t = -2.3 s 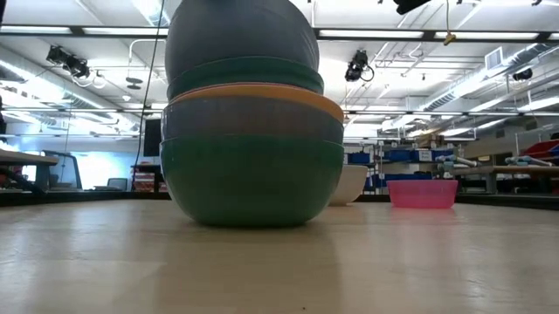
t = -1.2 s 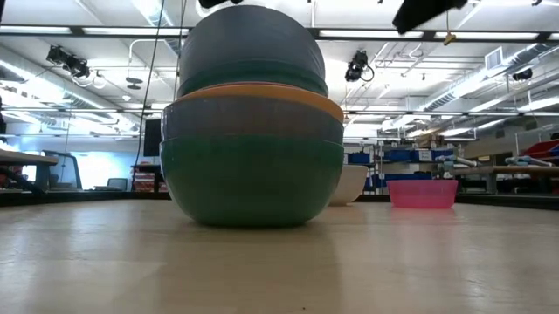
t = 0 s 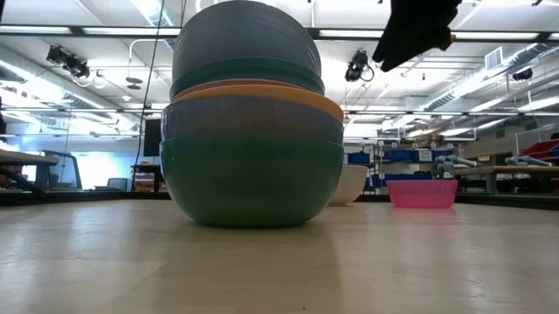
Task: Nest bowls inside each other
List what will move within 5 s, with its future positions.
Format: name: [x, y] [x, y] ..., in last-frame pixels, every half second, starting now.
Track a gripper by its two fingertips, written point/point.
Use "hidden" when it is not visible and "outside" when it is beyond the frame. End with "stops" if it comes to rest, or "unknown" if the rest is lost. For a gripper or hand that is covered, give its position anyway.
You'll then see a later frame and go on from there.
gray bowl: [246, 59] [246, 59] [246, 59] [262, 20] [245, 83] [249, 97] stops
robot's left gripper: outside outside [258, 17]/outside outside outside [183, 0]/outside [156, 1]/outside stops
robot's right gripper: [375, 61]/[382, 69] [360, 64]/[368, 73] [361, 62]/[368, 71] [360, 63]/[367, 71] [358, 69]/[366, 76] [352, 126]/[357, 127] [319, 145]/[324, 146] [321, 162]/[329, 163] [321, 163]/[328, 163] [327, 171]/[333, 172] [327, 172]/[328, 172]

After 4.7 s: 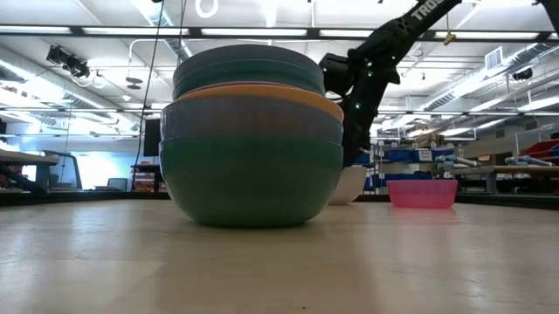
gray bowl: [249, 97] [249, 97] [251, 96] [260, 95] [268, 94] stops
white bowl: [336, 185] [337, 138] [314, 37] [291, 57] [270, 75] stops
robot's left gripper: [158, 1]/outside [160, 1]/outside [170, 0]/outside [170, 0]/outside [155, 33]/[153, 31] [10, 55]/outside outside outside outside outside outside
robot's right gripper: [331, 176]/[333, 177] [317, 123]/[317, 124] outside [289, 18]/[288, 18] outside/[290, 28] outside/[373, 2] outside outside stops

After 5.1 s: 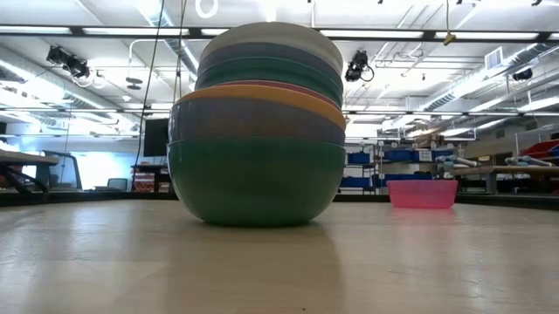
small orange bowl: hidden [105, 2] [230, 12] [250, 36] [267, 50] hidden hidden hidden hidden hidden hidden
robot's left gripper: outside outside outside [246, 16]/[246, 16] [268, 40]/[266, 35] [256, 44]/[252, 34] [253, 17]/[249, 4] outside outside outside outside
robot's right gripper: outside outside outside [388, 6]/[393, 15] [392, 61]/[399, 65] [399, 90]/[406, 91] [409, 123]/[417, 124] [411, 146]/[420, 151] [419, 172]/[427, 175] [421, 185]/[428, 187] [428, 197]/[432, 198]

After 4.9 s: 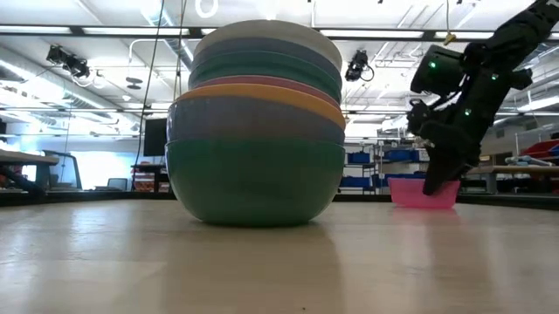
translucent pink bowl: [424, 193] [426, 181] [328, 14] [297, 28] [278, 37] hidden hidden hidden hidden hidden hidden
robot's right gripper: [423, 192]/[428, 194] [408, 175]/[408, 175] outside [287, 9]/[287, 9] [277, 25]/[277, 25] [274, 2]/[272, 29] outside outside outside outside outside

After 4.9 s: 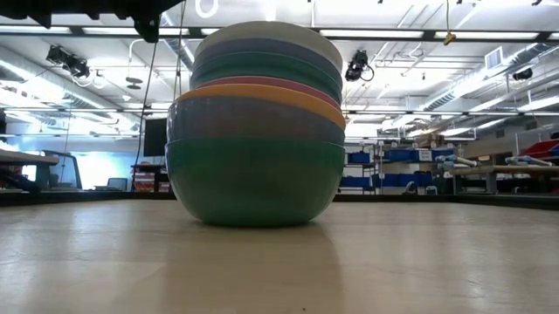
robot's left gripper: outside outside [187, 24]/[185, 19] [188, 57]/[186, 52] [187, 59]/[186, 53] [188, 60]/[186, 54] [187, 63]/[186, 58] [169, 66]/[163, 60] [172, 63]/[167, 58] outside outside
robot's right gripper: outside outside [428, 50]/[414, 63] [434, 52]/[419, 66] outside [476, 9]/[456, 26] [457, 69]/[441, 80] [447, 79]/[434, 87] [447, 79]/[434, 87] outside outside

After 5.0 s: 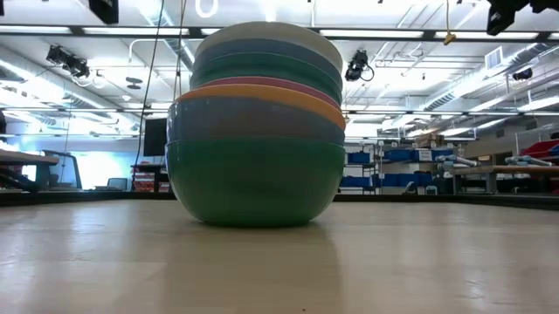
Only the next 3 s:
robot's left gripper: outside outside [134, 41]/[126, 35] [144, 68]/[138, 64] [144, 67]/[138, 62] stops
robot's right gripper: outside outside/[466, 1] [463, 47]/[446, 59] [451, 76]/[438, 84] stops

